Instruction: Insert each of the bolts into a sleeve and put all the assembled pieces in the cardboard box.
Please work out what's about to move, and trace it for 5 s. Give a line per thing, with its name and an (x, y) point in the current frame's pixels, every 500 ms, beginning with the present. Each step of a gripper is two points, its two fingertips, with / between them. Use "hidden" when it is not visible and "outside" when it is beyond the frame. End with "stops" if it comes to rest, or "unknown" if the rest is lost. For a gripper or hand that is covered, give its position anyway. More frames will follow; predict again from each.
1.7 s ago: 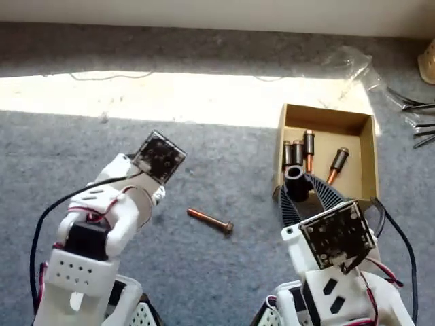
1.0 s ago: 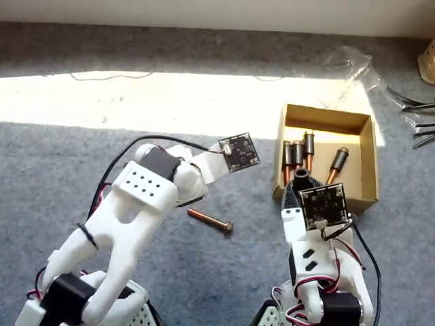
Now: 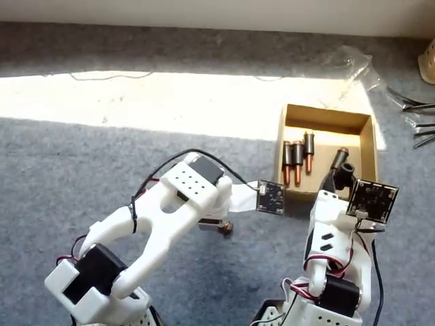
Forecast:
copper-coloured bolt: (211, 221) (211, 221) hidden hidden (200, 187) (190, 183) (190, 177) (190, 174) (178, 162) (163, 148) (149, 134)
black sleeve: (344, 175) (346, 176) (346, 176) (346, 176) (346, 176) (346, 176) (346, 176) (346, 176) (312, 176) (270, 175) (228, 175)
left gripper: (214, 210)/(211, 228) (219, 216)/(215, 234) (220, 220)/(217, 231) (220, 217)/(219, 225) (208, 190)/(212, 195) (190, 174)/(196, 176) (189, 168)/(196, 170) (190, 165)/(196, 167) (177, 152)/(185, 154) (162, 136)/(171, 139) (147, 120)/(156, 123)
right gripper: (333, 170)/(353, 177) (334, 170)/(354, 177) (334, 170)/(354, 177) (334, 170)/(354, 177) (334, 170)/(354, 177) (334, 170)/(354, 177) (334, 170)/(354, 177) (334, 170)/(354, 177) (302, 172)/(321, 175) (261, 174)/(279, 172) (220, 176)/(237, 169)

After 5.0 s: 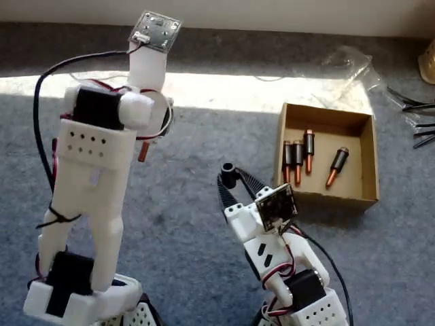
copper-coloured bolt: (149, 134) (157, 123) (177, 120) (203, 130) (205, 132) (205, 134) (206, 136) (209, 138) (209, 138) (209, 138) (210, 143)
black sleeve: (228, 175) (220, 170) (215, 170) stops
left gripper: (147, 120)/(156, 123) (151, 111)/(162, 114) (169, 107)/(182, 111) (196, 116)/(209, 121) (196, 117)/(211, 122) (198, 120)/(211, 125) (199, 123)/(212, 127) (201, 124)/(214, 129) (202, 124)/(215, 129) (202, 124)/(215, 129) (203, 131)/(215, 136)
right gripper: (220, 176)/(237, 169) (211, 170)/(228, 163) (205, 170)/(223, 163) (205, 173)/(222, 166) (205, 170)/(223, 162) stops

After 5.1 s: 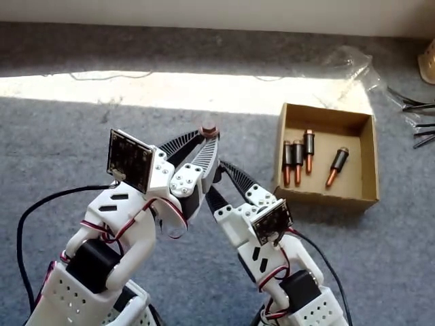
copper-coloured bolt: (210, 144) (211, 162) (211, 167) (211, 168) (213, 173) (222, 169) (264, 155) (284, 151) (302, 148) (320, 144) (326, 145)
black sleeve: (214, 171) (212, 173) (212, 173) (213, 173) (213, 173) (222, 170) (265, 155) (285, 150) (303, 146) (322, 143) (328, 144)
left gripper: (203, 132)/(215, 137) (203, 153)/(215, 158) (203, 156)/(233, 170) (203, 155)/(247, 178) (180, 137)/(219, 155) (142, 125)/(168, 129) (93, 124)/(97, 125) (95, 139)/(99, 139) (102, 163)/(106, 164) (109, 188)/(113, 189) (107, 215)/(111, 215)
right gripper: (205, 170)/(222, 162) (203, 172)/(220, 164) (203, 172)/(221, 164) (203, 172)/(221, 164) (203, 172)/(221, 164) (213, 168)/(231, 160) (255, 150)/(274, 147) (276, 145)/(296, 143) (294, 141)/(315, 141) (311, 137)/(333, 138) (318, 137)/(340, 140)

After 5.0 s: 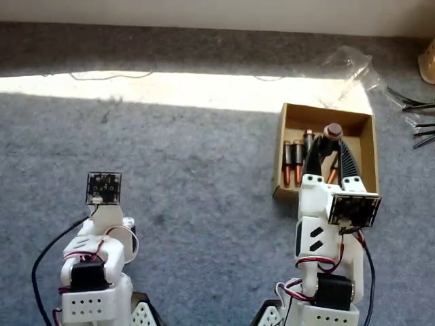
copper-coloured bolt: (326, 145) (334, 138) hidden hidden hidden (326, 156) (322, 155) hidden hidden hidden (320, 153)
black sleeve: (328, 144) (335, 138) hidden hidden hidden (326, 147) (323, 147) hidden hidden hidden (321, 146)
left gripper: (107, 215)/(111, 215) (105, 224)/(109, 224) (104, 225)/(108, 225) (104, 225)/(108, 225) (104, 225)/(108, 225) (104, 225)/(108, 225) (104, 225)/(108, 225) (108, 225)/(112, 225) stops
right gripper: (318, 137)/(340, 140) (325, 133)/(346, 135) (330, 137)/(348, 139) (334, 143)/(349, 145) (326, 145)/(340, 148) (321, 145)/(339, 148) (324, 131)/(347, 134) (310, 125)/(324, 126) (299, 137)/(305, 137) (297, 153)/(303, 153) (296, 169)/(301, 169)

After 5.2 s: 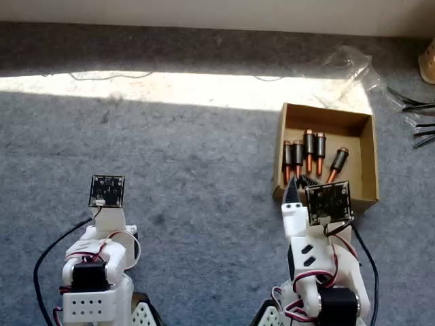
right gripper: (295, 176)/(300, 175) (297, 183)/(302, 183) (293, 187)/(298, 187) (288, 197)/(293, 197) (287, 211)/(291, 211) (285, 223)/(289, 223) (284, 226)/(288, 226) stops

